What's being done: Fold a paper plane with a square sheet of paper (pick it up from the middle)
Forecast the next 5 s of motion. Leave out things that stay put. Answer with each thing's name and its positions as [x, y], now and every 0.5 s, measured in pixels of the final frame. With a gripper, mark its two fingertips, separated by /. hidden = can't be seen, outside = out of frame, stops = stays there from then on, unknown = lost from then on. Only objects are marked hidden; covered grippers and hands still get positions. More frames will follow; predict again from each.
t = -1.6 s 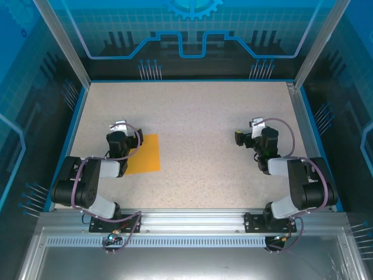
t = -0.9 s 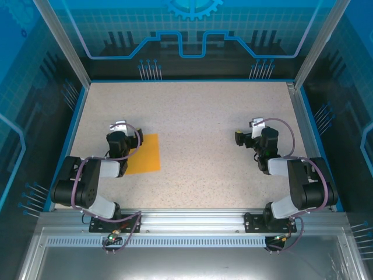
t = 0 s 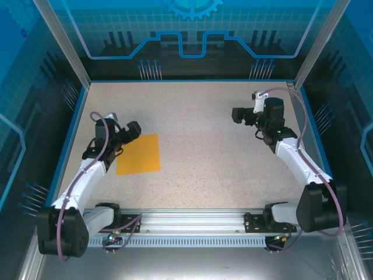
orange sheet of paper: [138, 154] [149, 154] [161, 154] [164, 154] [177, 154] [192, 154] [198, 153] stops
robot's left gripper: [118, 135]/[135, 126] [142, 162]/[157, 151] [179, 161]/[195, 153] [134, 160]/[148, 148] [136, 165]/[150, 154] [146, 163]/[160, 154] [150, 163]/[165, 154] [152, 163]/[166, 155] [156, 164]/[170, 156] stops
robot's right gripper: [236, 110]/[255, 109] [209, 135]/[225, 135] [206, 141]/[222, 144] [171, 142]/[180, 143] [170, 149]/[179, 150] [199, 150]/[210, 151] [192, 150]/[208, 148] [191, 154]/[207, 148] [194, 142]/[214, 140] [189, 153]/[207, 149] [189, 155]/[207, 152]

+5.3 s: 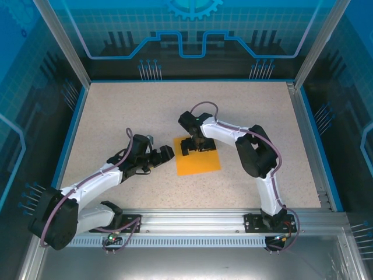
robot's right gripper: [188, 154]/[207, 151] [188, 156]/[206, 152] [189, 155]/[206, 152] [189, 155]/[206, 151] [186, 155]/[205, 151] [188, 154]/[204, 151] [187, 154]/[206, 150] [188, 160]/[206, 156] [186, 157]/[204, 152] [186, 156]/[202, 152] [190, 151]/[197, 151]

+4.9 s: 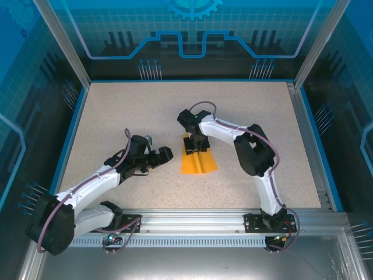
orange sheet of paper: [197, 153] [192, 154] [187, 154] [190, 154] [191, 155] [191, 155] [191, 156] [191, 157] stops
robot's left gripper: [155, 163]/[171, 155] [155, 157]/[168, 147] [169, 164]/[180, 156] [178, 161]/[185, 156] [182, 160]/[185, 158] [183, 159]/[183, 159] [181, 160]/[185, 157] [171, 156]/[180, 151] [168, 154]/[177, 149] [167, 154]/[177, 148] [165, 157]/[174, 151]
robot's right gripper: [191, 154]/[198, 153] [179, 144]/[186, 146] [188, 151]/[199, 156] [192, 152]/[203, 156] [192, 153]/[203, 158] [196, 153]/[206, 157] [197, 157]/[205, 160] [198, 158]/[206, 161] [199, 159]/[208, 162] stops

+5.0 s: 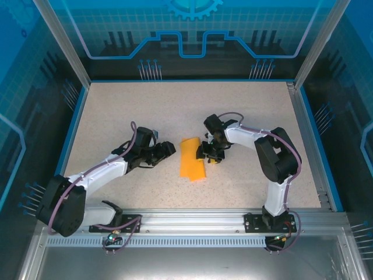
robot's left gripper: [165, 157]/[174, 151] [165, 158]/[175, 151] [166, 157]/[175, 151] [166, 157]/[175, 151] [166, 157]/[175, 152] [168, 157]/[175, 152] [183, 153]/[183, 152] [185, 158]/[185, 158] stops
robot's right gripper: [199, 160]/[209, 162] [198, 158]/[209, 162] [196, 159]/[209, 162] [196, 159]/[209, 162] [196, 159]/[209, 162] [196, 159]/[209, 162] [196, 159]/[210, 162] [196, 160]/[210, 162] [196, 151]/[209, 155] [193, 152]/[193, 152] [197, 155]/[198, 155]

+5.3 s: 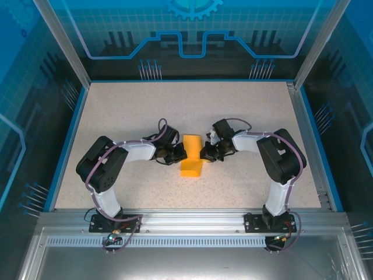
robot's right gripper: [201, 159]/[201, 159] [198, 157]/[198, 157] [200, 166]/[200, 166] [199, 173]/[199, 173] [197, 172]/[197, 172] [199, 176]/[199, 176] [198, 154]/[198, 154] [199, 155]/[199, 155] [200, 151]/[200, 151] [201, 139]/[201, 139] [202, 143]/[203, 143]

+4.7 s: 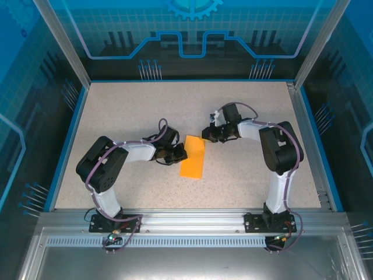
robot's right gripper: [201, 138]/[201, 138] [203, 140]/[203, 140] [202, 138]/[203, 139] [203, 137]/[204, 137] [201, 156]/[201, 156] [198, 176]/[198, 176] [202, 176]/[202, 176] [198, 155]/[199, 155] [202, 149]/[202, 149] [201, 144]/[201, 144] [202, 138]/[203, 139]

